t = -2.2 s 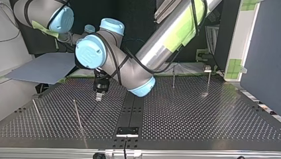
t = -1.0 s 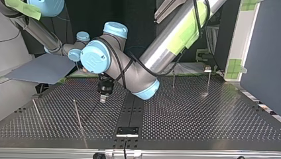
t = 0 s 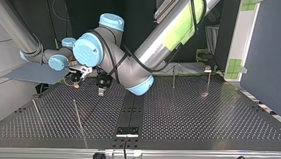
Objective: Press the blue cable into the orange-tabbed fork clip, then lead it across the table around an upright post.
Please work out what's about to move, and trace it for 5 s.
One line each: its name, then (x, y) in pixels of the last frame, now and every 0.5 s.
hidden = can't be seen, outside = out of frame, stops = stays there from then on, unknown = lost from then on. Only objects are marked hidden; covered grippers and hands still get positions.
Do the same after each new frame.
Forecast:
blue cable: (118, 80) (116, 77) (114, 76) (112, 77) (108, 77) (107, 77) (106, 77) (105, 77) stops
robot's left gripper: (103, 90) (94, 79) (92, 76) (94, 77) (95, 78) (90, 83) (83, 94) (96, 103) (87, 92) (73, 91) (58, 88)
robot's right gripper: (79, 84) (71, 89) (66, 84) (56, 91) (42, 97) (28, 99) (16, 96) (22, 94) stops

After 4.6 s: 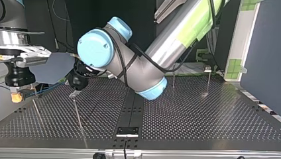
blue cable: (105, 76) (104, 76) (104, 76) (104, 77) (104, 78) (105, 82) (105, 90) (105, 97) (106, 102) (108, 105) (110, 105)
robot's left gripper: (70, 90) (60, 88) (67, 83) (66, 88) (68, 94) (75, 96) (80, 106) (89, 109) (88, 117) (89, 119) (92, 116)
robot's right gripper: (23, 96) (22, 96) (20, 96) (21, 96) (23, 97) (24, 97) (25, 97) (23, 98) (27, 104) (34, 110) (40, 112)

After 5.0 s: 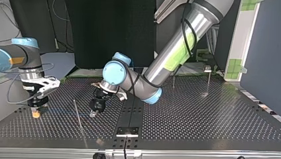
robot's left gripper: (92, 116) (97, 113) (98, 110) (100, 110) (101, 110) (104, 111) (107, 111) (108, 110) (108, 111) (110, 110) (113, 106)
robot's right gripper: (40, 112) (46, 108) (55, 101) (67, 89) (73, 84) (76, 78) (77, 74) (79, 68) (81, 64) stops

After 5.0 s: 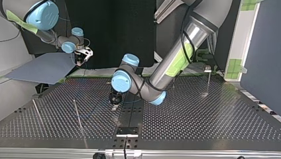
blue cable: (105, 103) (106, 99) (106, 98) (105, 96) (105, 94) (104, 92) (104, 93) (104, 93) stops
robot's left gripper: (113, 106) (116, 101) (122, 98) (122, 97) (111, 91) (99, 90) (94, 96) (92, 100) (100, 102) (104, 100) (110, 104)

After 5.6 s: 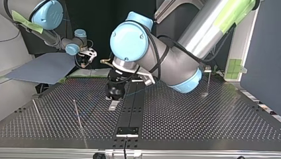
robot's left gripper: (110, 104) (113, 102) (117, 95) (122, 85) (129, 81) (134, 75) (138, 68) (142, 62) (147, 55) stops

